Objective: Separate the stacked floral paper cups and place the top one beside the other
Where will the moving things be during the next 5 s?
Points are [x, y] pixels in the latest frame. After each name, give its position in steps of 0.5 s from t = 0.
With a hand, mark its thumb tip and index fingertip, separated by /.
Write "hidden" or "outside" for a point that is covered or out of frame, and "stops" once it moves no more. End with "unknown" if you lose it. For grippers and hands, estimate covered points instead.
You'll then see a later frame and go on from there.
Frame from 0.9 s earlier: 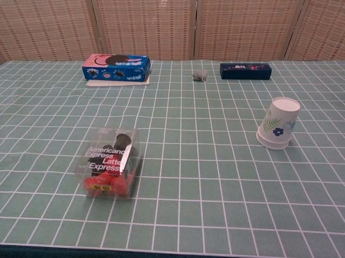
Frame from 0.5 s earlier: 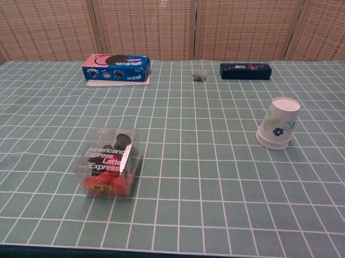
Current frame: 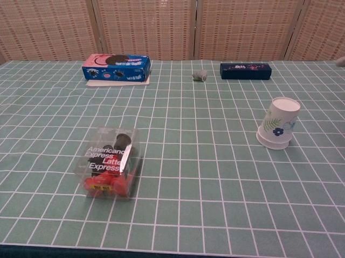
floral paper cup: [279, 120] [279, 120] [279, 120] [279, 120] [279, 120] [279, 120] [278, 119] [279, 107] [289, 87] [313, 75] [333, 83]
five-fingered robot hand: [344, 91]/[336, 64] [329, 97]/[298, 68] [309, 106]/[281, 83] [305, 112]/[277, 90] [301, 115]/[275, 94] [296, 114]/[272, 96] [292, 111]/[271, 97] [293, 98]/[271, 84] [306, 77]/[281, 62] [332, 66]/[308, 48] [344, 75]/[331, 56]

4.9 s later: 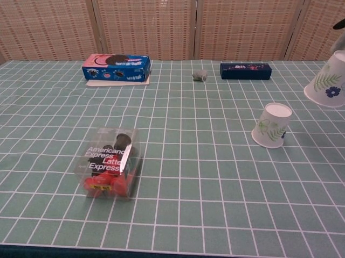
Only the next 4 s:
floral paper cup: [333, 79] [334, 97] [329, 112] [322, 122] [317, 126] stops
five-fingered robot hand: [344, 71]/[331, 52] [344, 90]/[332, 74] [344, 105]/[323, 89] [338, 114]/[315, 100] [332, 118]/[311, 104] [336, 123]/[309, 97] [342, 106]/[313, 72] outside outside

